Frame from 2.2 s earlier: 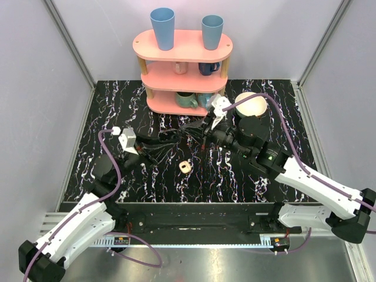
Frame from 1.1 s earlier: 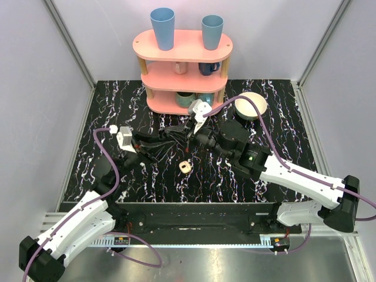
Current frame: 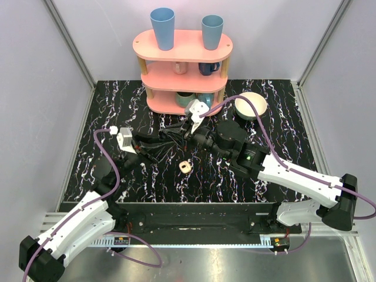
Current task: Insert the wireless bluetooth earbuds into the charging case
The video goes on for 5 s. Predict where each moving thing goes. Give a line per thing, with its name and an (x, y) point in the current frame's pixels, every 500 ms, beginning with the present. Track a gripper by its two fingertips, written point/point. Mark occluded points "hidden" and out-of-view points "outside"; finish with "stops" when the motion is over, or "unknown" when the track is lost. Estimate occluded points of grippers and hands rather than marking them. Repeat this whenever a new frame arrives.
right gripper: (163, 130)/(164, 133) (164, 133)/(165, 136) (164, 138)/(165, 141) (162, 140)/(163, 143) stops

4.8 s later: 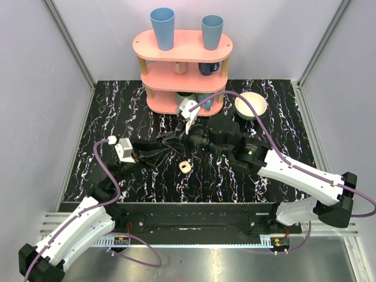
right gripper: (161, 140)/(162, 143) (163, 140)/(164, 143) (163, 140)/(164, 143) (164, 141)/(165, 144) (162, 140)/(163, 143) (163, 141)/(164, 144) (159, 140)/(163, 149) (159, 138)/(162, 149) (171, 128)/(165, 138) (171, 129)/(165, 138) (169, 131)/(170, 140)

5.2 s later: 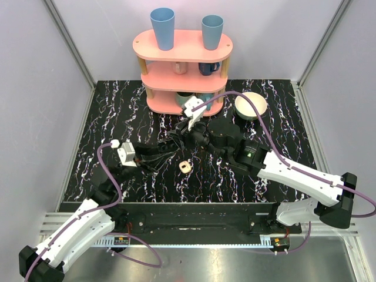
black charging case: (166, 145) (166, 145) (165, 145) (166, 145) (167, 146) (168, 145) (169, 145) (176, 146) (191, 146) (204, 151) (210, 158)
left gripper: (175, 152)/(171, 147) (175, 152)/(171, 147) (175, 152)/(171, 147) (175, 152)/(171, 148) (175, 153)/(172, 148) (176, 152)/(172, 147) (176, 152)/(173, 147) (183, 152)/(179, 147) (197, 151)/(193, 145) (209, 157)/(207, 151) (215, 164)/(215, 159)
right gripper: (169, 132)/(173, 142) (168, 130)/(178, 146) (170, 135)/(179, 152) (167, 137)/(180, 152) (165, 135)/(177, 150) (168, 134)/(180, 150) (170, 135)/(179, 151) (189, 128)/(193, 145) (213, 121)/(212, 137) (220, 121)/(218, 138) (221, 122)/(220, 140)

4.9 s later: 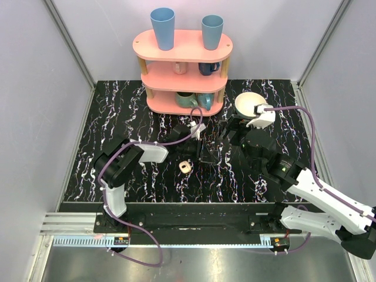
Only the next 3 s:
left gripper: (216, 163)/(216, 158) (213, 167)/(214, 162) (211, 166)/(212, 157) (204, 157)/(204, 145) (187, 145)/(187, 131) (168, 140)/(165, 124) (161, 136)/(156, 119)
right gripper: (221, 122)/(220, 140) (223, 123)/(222, 140) (223, 123)/(222, 140) (225, 123)/(224, 139) (231, 120)/(230, 135) (242, 115)/(241, 129) (256, 112)/(251, 125)

